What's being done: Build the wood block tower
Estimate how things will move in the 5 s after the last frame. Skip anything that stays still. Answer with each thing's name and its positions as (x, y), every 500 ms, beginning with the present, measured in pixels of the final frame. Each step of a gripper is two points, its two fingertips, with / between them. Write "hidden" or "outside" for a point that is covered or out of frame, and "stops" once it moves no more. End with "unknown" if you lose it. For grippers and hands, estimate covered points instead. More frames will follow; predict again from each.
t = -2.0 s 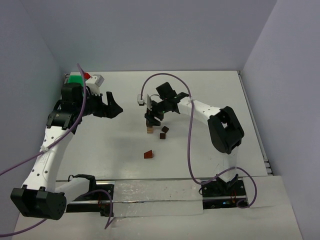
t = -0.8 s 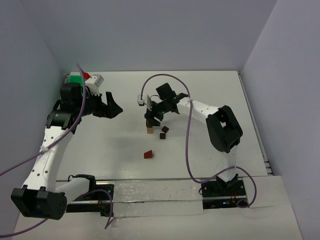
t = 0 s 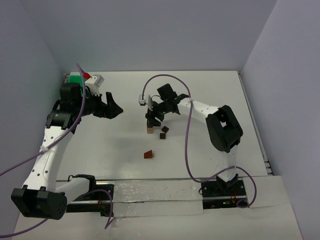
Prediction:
robot's left gripper: (109, 106)/(122, 109) (109, 106)/(123, 110) (109, 106)/(122, 109) (109, 106)/(122, 109) (109, 106)/(122, 109) (109, 106)/(122, 109) (109, 106)/(122, 109) (109, 106)/(122, 109) (109, 107)/(122, 110) (104, 106)/(119, 108) (95, 105)/(112, 105)
robot's right gripper: (149, 125)/(150, 116) (149, 125)/(150, 115) (149, 125)/(150, 116) (149, 125)/(150, 116) (148, 125)/(150, 116) (148, 125)/(149, 116) (148, 127)/(150, 115) (148, 129)/(150, 115) (148, 126)/(149, 112) (144, 105)/(154, 94) (143, 101)/(160, 98)

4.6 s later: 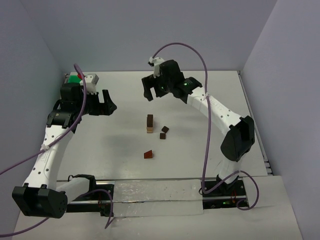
robot's left gripper: (100, 105)/(116, 106) (94, 105)/(111, 105) (93, 106)/(110, 106) stops
robot's right gripper: (144, 96)/(158, 88) (142, 106)/(158, 104) (143, 121)/(159, 120) (143, 122)/(157, 122) (144, 122)/(156, 122) (145, 122)/(154, 122) (146, 122)/(154, 122) (146, 122)/(153, 122) (147, 122)/(153, 122) (143, 122)/(156, 122) (139, 123)/(154, 123)

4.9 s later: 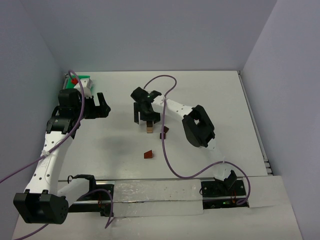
robot's right gripper: (139, 123)/(154, 123) (140, 124)/(153, 123) (142, 124)/(153, 122) (144, 123)/(153, 122) (145, 124)/(152, 123) (146, 124)/(152, 123) (147, 123)/(152, 122) stops

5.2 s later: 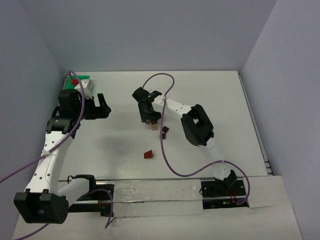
robot's left gripper: (94, 110)/(110, 109) (94, 110)/(110, 109) (94, 110)/(110, 109) (94, 110)/(110, 109) (94, 110)/(110, 109) (94, 110)/(110, 110) (94, 110)/(110, 110) (94, 112)/(111, 112) (100, 112)/(114, 119) (103, 114)/(117, 123) (104, 114)/(117, 124)
robot's right gripper: (147, 122)/(157, 120) (146, 123)/(158, 120) (145, 123)/(158, 119) (145, 123)/(158, 119) (145, 123)/(159, 119) (147, 124)/(160, 119) (148, 123)/(163, 119) (149, 116)/(164, 111) (163, 97)/(179, 87) (164, 135)/(171, 123) (164, 142)/(172, 131)

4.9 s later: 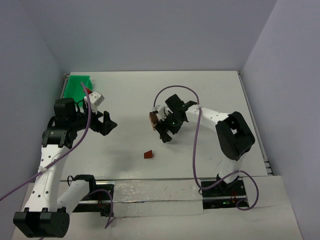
robot's right gripper: (164, 142)/(171, 131) (165, 140)/(172, 129) (162, 140)/(168, 128) (160, 140)/(166, 127) (161, 138)/(166, 128) (161, 138)/(165, 129) (166, 139)/(168, 129) (170, 121)/(166, 110) (162, 115)/(157, 105) (156, 119)/(151, 109) (155, 120)/(151, 110)

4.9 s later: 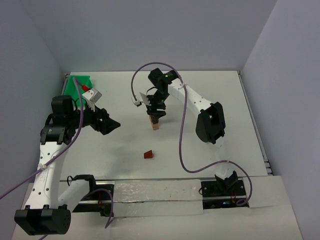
robot's left gripper: (110, 115)/(120, 123) (110, 115)/(120, 123) (109, 115)/(120, 123) (109, 114)/(120, 123) (109, 114)/(120, 123) (109, 114)/(120, 123) (109, 114)/(120, 123) (109, 114)/(120, 123) (105, 113)/(116, 120) (122, 126)/(128, 139) (142, 147)/(144, 159)
robot's right gripper: (155, 120)/(151, 110) (154, 121)/(151, 111) (154, 121)/(151, 112) (155, 121)/(151, 111) (155, 120)/(151, 111) (155, 121)/(151, 111) (155, 122)/(150, 111) (155, 123)/(150, 109) (154, 116)/(149, 101) (166, 120)/(168, 103) (180, 130)/(188, 117)

